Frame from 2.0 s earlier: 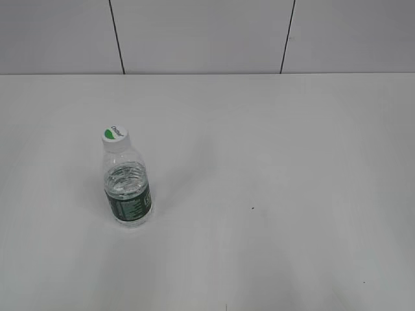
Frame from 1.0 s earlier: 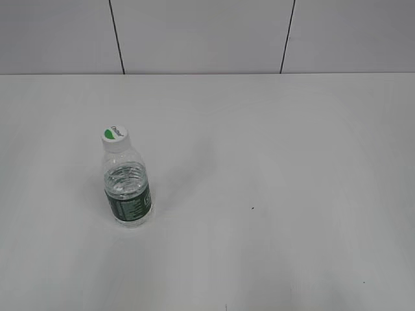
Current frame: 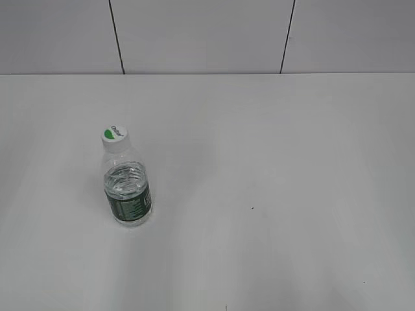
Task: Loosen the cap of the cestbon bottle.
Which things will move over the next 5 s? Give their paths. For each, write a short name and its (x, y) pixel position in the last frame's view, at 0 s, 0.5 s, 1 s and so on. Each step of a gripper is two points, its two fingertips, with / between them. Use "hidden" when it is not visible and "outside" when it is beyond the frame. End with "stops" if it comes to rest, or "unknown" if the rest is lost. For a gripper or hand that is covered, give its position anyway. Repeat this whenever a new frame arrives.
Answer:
robot's left gripper: outside outside outside/(9, 58) (32, 116)/(44, 120) (36, 153)/(44, 160) (56, 189)/(59, 202) (57, 190)/(59, 203) (56, 189)/(59, 202) (57, 168)/(64, 206) (103, 168)/(108, 204) (139, 168)/(142, 201)

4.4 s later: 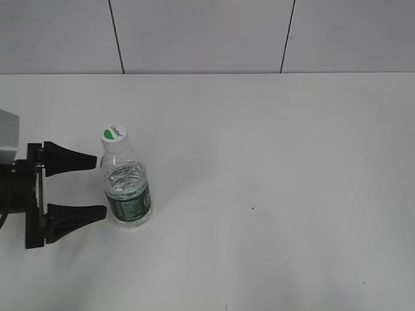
clear water bottle with green label: (126, 182) (127, 181) (128, 179) (128, 178) (128, 177) (160, 172) (197, 167) (220, 164) (219, 173) stops
white and green bottle cap: (115, 137) (117, 135) (119, 133) (120, 130) (120, 127) (155, 124) (196, 120) (222, 117) (222, 127) stops
robot's left gripper: (97, 168)/(102, 204) (136, 167)/(140, 200) (151, 170)/(155, 200) (152, 174)/(154, 194) (152, 173)/(155, 193) (164, 173)/(169, 192) (218, 165)/(224, 187) (240, 159)/(249, 180) (238, 172)/(246, 192) stops

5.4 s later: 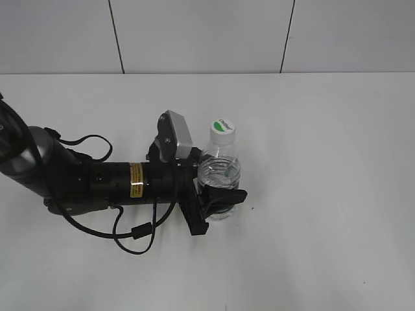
clear water bottle with green label: (219, 176) (219, 176) (222, 182) stops
white and green bottle cap: (222, 130) (222, 130) (226, 138) stops
robot's left gripper: (238, 172)/(246, 192) (238, 172)/(246, 193) (243, 181)/(249, 204) stops
robot's right gripper: outside outside outside (350, 116)/(385, 126) (264, 114)/(299, 120) (226, 121)/(260, 126) (213, 123)/(247, 127) (210, 138)/(244, 139) (213, 145)/(241, 145) (216, 147)/(239, 146) (220, 150)/(231, 137)

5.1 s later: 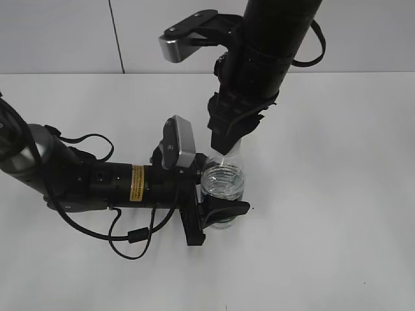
robot's right gripper: (221, 150)/(229, 136) (222, 146)/(224, 129) (230, 149)/(224, 131) (230, 150)/(225, 129) (223, 152)/(223, 122) (222, 118)/(251, 101) (206, 113)/(246, 113) (203, 128)/(241, 128) (209, 139)/(243, 138) (214, 139)/(239, 139) (220, 143)/(236, 134)

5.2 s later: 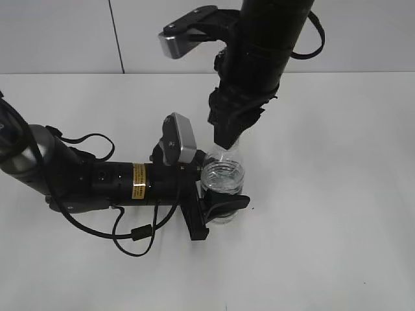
robot's right gripper: (224, 145)/(233, 131) (231, 146)/(227, 129) (231, 147)/(224, 129) (227, 151)/(219, 128) (218, 147)/(213, 119) (219, 89)/(242, 70) (188, 82)/(224, 82) (210, 116)/(248, 119) (214, 115)/(253, 120) (209, 131)/(247, 135) (209, 132)/(247, 137)

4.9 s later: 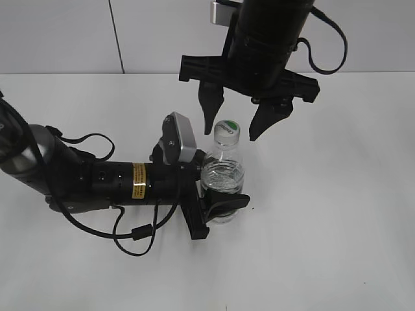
white and green bottle cap: (227, 132) (227, 132) (228, 132) (228, 131) (227, 130) (226, 129) (226, 123) (227, 113) (228, 102) (287, 95) (352, 89)
robot's right gripper: (209, 132)/(247, 137) (210, 136)/(244, 139) (215, 137)/(238, 139) (222, 142)/(236, 131) (228, 142)/(230, 126) (228, 140)/(227, 123) (230, 140)/(225, 122) (235, 132)/(228, 114) (233, 121)/(228, 103) (267, 61)/(277, 45) (341, 88)/(358, 86)

